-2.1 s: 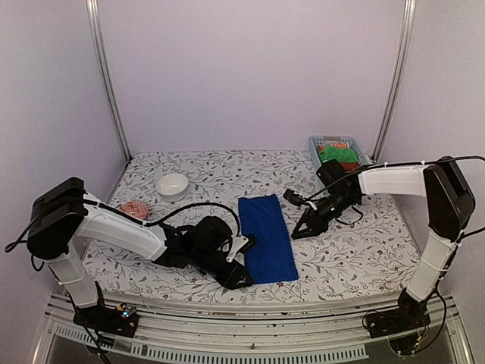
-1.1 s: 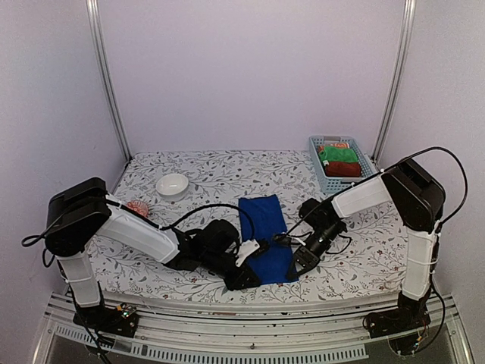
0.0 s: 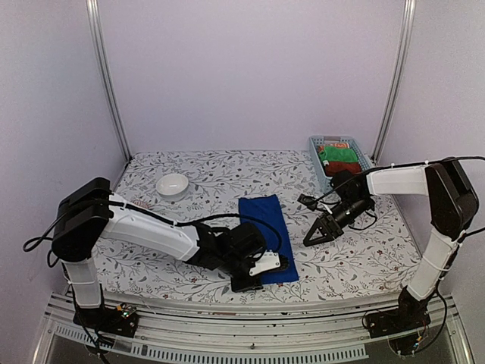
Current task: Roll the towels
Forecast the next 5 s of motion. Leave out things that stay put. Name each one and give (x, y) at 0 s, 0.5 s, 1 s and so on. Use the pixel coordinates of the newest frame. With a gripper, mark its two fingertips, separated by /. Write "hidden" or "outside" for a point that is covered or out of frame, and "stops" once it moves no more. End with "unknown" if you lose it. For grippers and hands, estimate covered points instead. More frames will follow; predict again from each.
robot's left gripper: (259, 275)/(261, 289) (262, 276)/(263, 284) (265, 280)/(266, 281) (266, 279)/(266, 280) (264, 280)/(265, 280) (258, 278)/(261, 281) (256, 275)/(260, 287) (261, 267)/(266, 281) (263, 270)/(266, 282) (262, 275)/(263, 277) (260, 274)/(260, 274)
robot's right gripper: (305, 244)/(305, 242) (305, 244)/(305, 242) (315, 241)/(315, 234) (299, 289)/(296, 274) (285, 284)/(283, 270) (281, 281)/(280, 279) (281, 274)/(281, 273) stops

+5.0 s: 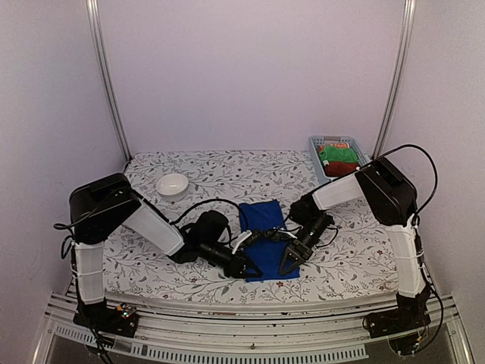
robot's left gripper: (260, 273)/(260, 274) (246, 267)/(251, 270) (264, 259)/(268, 271) (265, 269)/(266, 280) (266, 269)/(267, 276) (268, 277)/(269, 278) (268, 278)/(269, 279) (267, 280)/(267, 280) (261, 280)/(263, 280) (233, 255)/(240, 261) (263, 273)/(265, 287)
robot's right gripper: (282, 273)/(281, 273) (280, 271)/(280, 271) (280, 272)/(281, 273) (280, 272)/(281, 273) (280, 272)/(281, 272) (306, 241)/(307, 237) (300, 273)/(298, 261) (284, 287)/(281, 273) (277, 283)/(277, 281) (277, 278)/(277, 277) (279, 275)/(279, 275)

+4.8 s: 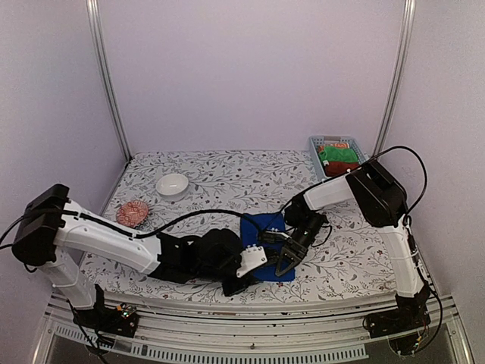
blue towel: (266, 248) (266, 248) (266, 248) (267, 251) (267, 253) (263, 253) (258, 257) stops
robot's left gripper: (255, 268)/(259, 281) (264, 268)/(264, 282) (263, 271)/(263, 281) (268, 280)/(268, 284) (273, 277)/(274, 278) (269, 276)/(270, 276) (251, 266)/(258, 269) (222, 259)/(229, 268) (255, 269)/(260, 287) (260, 275)/(261, 284) (262, 277)/(263, 282)
robot's right gripper: (279, 275)/(279, 275) (279, 275)/(279, 275) (279, 274)/(279, 274) (297, 242)/(296, 241) (310, 264)/(308, 250) (287, 283)/(283, 266) (275, 281)/(274, 278) (271, 283)/(271, 281) (271, 282)/(271, 281) (272, 282)/(273, 282) (288, 260)/(286, 256)

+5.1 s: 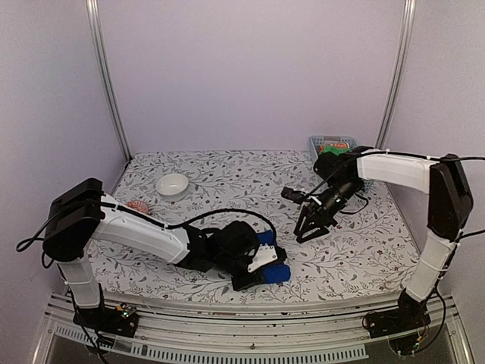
robot's left gripper: (262, 274)/(263, 278) (262, 270)/(263, 272) (261, 272)/(263, 273) (245, 260)/(251, 265) (248, 252)/(252, 253) (235, 246)/(242, 248) (214, 220)/(227, 232) (242, 260)/(247, 282) (246, 265)/(248, 284) (251, 271)/(252, 278) (259, 270)/(261, 275)
robot's right gripper: (298, 243)/(296, 237) (292, 272)/(288, 251) (273, 281)/(268, 262) (266, 277)/(265, 273) (268, 282)/(266, 278) (262, 278)/(261, 275) (261, 273)/(261, 273) (261, 273)/(261, 273) (261, 273)/(261, 273) (267, 269)/(267, 269) (308, 196)/(308, 187)

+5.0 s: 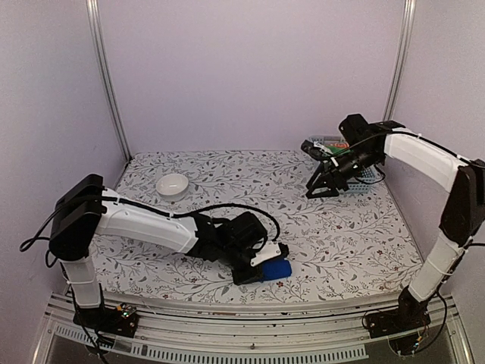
robot's left gripper: (259, 271)/(260, 276) (262, 265)/(264, 266) (257, 264)/(258, 264) (248, 258)/(254, 259) (217, 238)/(229, 251) (212, 265)/(222, 281) (253, 273)/(258, 293) (250, 259)/(254, 279) (252, 267)/(253, 274) (252, 261)/(255, 267) (254, 256)/(257, 259)
robot's right gripper: (306, 198)/(306, 189) (301, 261)/(294, 240) (275, 275)/(270, 256) (266, 266)/(264, 259) (271, 278)/(269, 273) (268, 273)/(267, 269) (267, 273)/(266, 270) (266, 274)/(265, 272) (270, 272)/(268, 267) (307, 233)/(306, 222) (297, 245)/(296, 227)

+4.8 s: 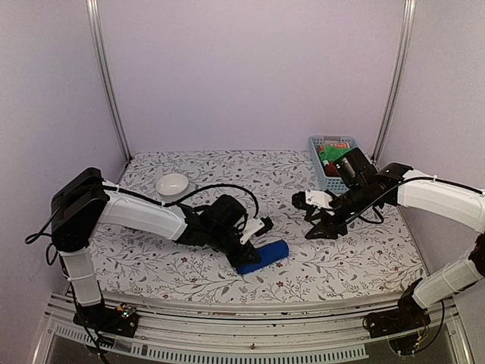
blue towel: (261, 257) (260, 255) (258, 253) (256, 250) (255, 256) (264, 260) (276, 253) (280, 254) (295, 234) (319, 198) (342, 165)
robot's left gripper: (255, 256)/(258, 260) (252, 254)/(255, 256) (250, 253)/(252, 253) (249, 251)/(251, 250) (238, 244)/(245, 244) (215, 242)/(226, 246) (237, 246)/(251, 256) (254, 241)/(268, 248) (254, 245)/(267, 252) stops
robot's right gripper: (306, 238)/(305, 221) (279, 257)/(277, 237) (268, 265)/(264, 245) (260, 258)/(256, 242) (256, 254)/(254, 248) (269, 273)/(268, 268) (280, 254)/(280, 251) (282, 256)/(282, 253) (298, 241)/(299, 237) (330, 189)/(331, 186) (343, 168)/(344, 163)

